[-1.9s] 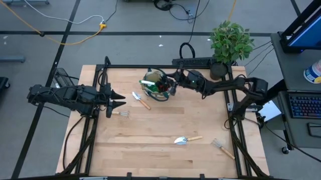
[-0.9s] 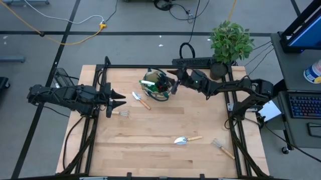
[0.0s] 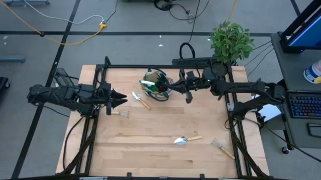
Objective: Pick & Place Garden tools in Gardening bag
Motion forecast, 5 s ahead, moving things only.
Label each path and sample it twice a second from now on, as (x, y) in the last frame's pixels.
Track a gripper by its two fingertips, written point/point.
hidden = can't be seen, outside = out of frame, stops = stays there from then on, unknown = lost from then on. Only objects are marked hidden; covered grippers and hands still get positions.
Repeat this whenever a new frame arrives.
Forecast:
robot's left gripper: (127, 97)/(128, 101) (119, 107)/(122, 107) (116, 112)/(120, 110) (115, 113)/(119, 111) (114, 117)/(118, 115) (112, 114)/(116, 111) (110, 116)/(113, 113) (112, 117)/(115, 113) (114, 115)/(117, 112) stops
robot's right gripper: (169, 88)/(169, 87) (176, 90)/(176, 90) (176, 90)/(176, 90) (176, 89)/(176, 89) (177, 86)/(177, 86) (177, 86)/(177, 86) (177, 86)/(177, 86) (177, 84)/(177, 84) stops

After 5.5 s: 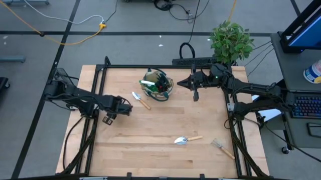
small hand rake with wooden handle: (122, 112) hidden hidden hidden (126, 105) (130, 96) (132, 75) (139, 69) (147, 66) (152, 67) (153, 67)
robot's left gripper: (113, 114)/(116, 110) (115, 115)/(118, 112) (116, 113)/(118, 112) (116, 112)/(118, 110) (118, 107)/(120, 106) (131, 93)/(132, 92) (133, 70)/(135, 70) (143, 57)/(145, 58) (151, 59)/(153, 60) (152, 62)/(154, 62) (153, 63)/(155, 63)

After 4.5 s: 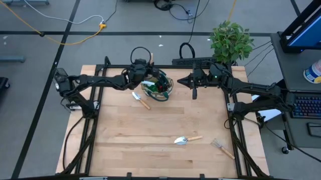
small hand rake with wooden handle: (151, 66) (153, 67) (154, 70) (155, 73) (156, 76) (158, 78) stops
robot's left gripper: (151, 62)/(154, 62) (153, 63)/(155, 63) (155, 65)/(157, 66) (156, 66)/(159, 67) (155, 64)/(160, 67) (148, 63)/(153, 67) (139, 88)/(143, 94) (140, 99)/(141, 106) (149, 109)/(146, 114) (151, 107)/(148, 113) (151, 105)/(148, 111)

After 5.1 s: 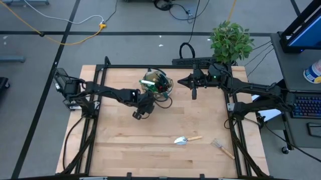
narrow trowel with wooden handle: hidden hidden hidden hidden hidden hidden hidden (139, 102) (144, 91) (149, 80) (154, 69)
robot's left gripper: (151, 105)/(148, 110) (151, 107)/(148, 112) (149, 109)/(148, 111) (150, 108)/(149, 111) (148, 104)/(145, 110) (148, 102)/(146, 108) (149, 106)/(148, 108) (151, 104)/(150, 106) (155, 87)/(155, 89) (153, 60)/(154, 62) (157, 60)/(158, 62)

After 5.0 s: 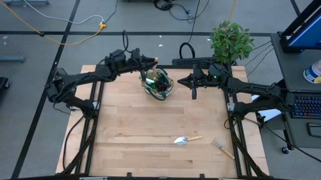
robot's left gripper: (157, 60)/(158, 62) (159, 62)/(159, 64) (160, 62)/(160, 64) (162, 63)/(162, 66) (162, 63)/(162, 66) (161, 65)/(162, 68) (161, 62)/(162, 68) (161, 61)/(163, 67) (162, 63)/(162, 64) (160, 61)/(161, 63) (158, 64)/(159, 66)

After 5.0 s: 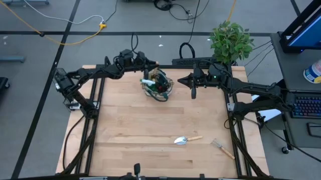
robot's left gripper: (158, 64)/(159, 66) (157, 61)/(158, 66) (147, 64)/(148, 68) (134, 73)/(135, 77) (128, 74)/(130, 79) stops
robot's right gripper: (178, 80)/(178, 80) (178, 80)/(178, 80) (177, 88)/(177, 88) (182, 118)/(182, 118) (197, 140)/(197, 140) (223, 162)/(223, 162) (226, 161)/(227, 159) (223, 157)/(227, 154) (223, 155)/(227, 153) (223, 153)/(227, 150) (222, 150)/(226, 148)

